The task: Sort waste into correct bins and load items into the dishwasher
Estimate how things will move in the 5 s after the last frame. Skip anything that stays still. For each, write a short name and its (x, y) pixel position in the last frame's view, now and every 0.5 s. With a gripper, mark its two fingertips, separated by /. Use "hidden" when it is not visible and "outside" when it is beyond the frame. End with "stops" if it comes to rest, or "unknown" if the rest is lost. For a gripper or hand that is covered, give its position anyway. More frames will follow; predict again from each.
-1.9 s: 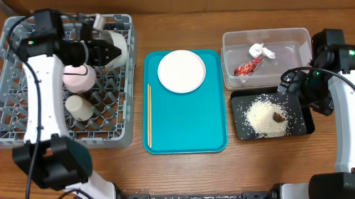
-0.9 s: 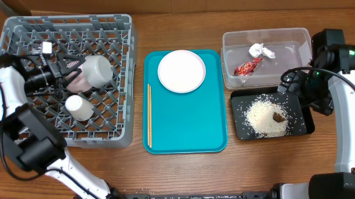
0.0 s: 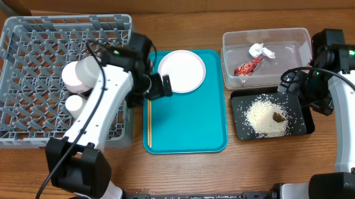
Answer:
wooden chopstick: (150, 117) (150, 117) (150, 117) (150, 117) (150, 117) (156, 116) (161, 115) (160, 107) hidden hidden hidden
robot's left gripper: (143, 103)/(170, 94) (151, 125)/(175, 115) (149, 121)/(173, 115) (151, 120)/(176, 116) (149, 121)/(174, 118) (154, 120)/(170, 119) (161, 121)/(161, 121) (159, 111)/(159, 111) (114, 79)/(114, 79) (108, 85)/(125, 83) (145, 102)/(162, 101)

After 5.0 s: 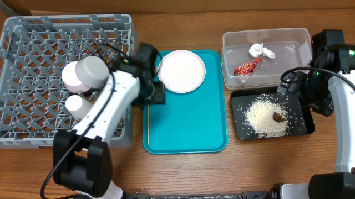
wooden chopstick: (148, 114) (149, 114) (149, 114) (150, 113) (150, 113) (151, 113) (151, 113) (155, 116) (146, 118) (127, 98) (117, 94)
robot's left gripper: (145, 102)/(162, 101) (143, 118)/(161, 116) (143, 121)/(158, 119) (147, 107)/(163, 106) (145, 116)/(161, 114) (146, 114)/(161, 112) (149, 110)/(165, 108) (153, 115)/(159, 114) (145, 117)/(145, 117) (123, 92)/(123, 92) (107, 86)/(117, 85)

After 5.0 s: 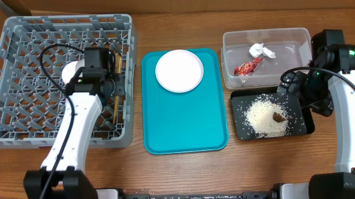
wooden chopstick: (117, 94) (118, 87) stops
white plate: (179, 71) (179, 71) (179, 73) (174, 80) (159, 86) (153, 76) (147, 66) (135, 57) (118, 57) (114, 82) (118, 108)
robot's left gripper: (107, 86)/(117, 85) (133, 66)/(153, 68) (179, 80)/(198, 92) (177, 101)/(181, 104) (178, 89)/(178, 89) (148, 64)/(148, 64) (142, 62)/(142, 62) (131, 51)/(131, 51) (120, 58)/(120, 58) (109, 72)/(126, 67) (94, 89)/(123, 82)
robot's right gripper: (282, 95)/(313, 110) (282, 95)/(313, 110) (282, 95)/(313, 110) (282, 95)/(313, 110) (282, 95)/(313, 110) (282, 95)/(313, 110) (282, 95)/(313, 110) (282, 95)/(313, 109) (282, 95)/(313, 109) (282, 94)/(313, 109) (266, 63)/(293, 71)

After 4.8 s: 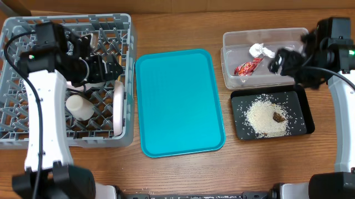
robot's left gripper: (97, 76)/(122, 70) (87, 99)/(118, 91) (85, 136)/(118, 130) (86, 140)/(119, 134) (86, 140)/(119, 134) (86, 140)/(119, 134) (86, 140)/(119, 134) (86, 140)/(119, 135) (86, 140)/(119, 134) (86, 140)/(119, 134) (88, 133)/(120, 128)
robot's right gripper: (269, 67)/(296, 77) (271, 74)/(300, 84) (278, 101)/(309, 111) (277, 108)/(308, 117) (277, 108)/(308, 117) (282, 98)/(315, 102) (271, 107)/(302, 105) (254, 114)/(281, 110) stops

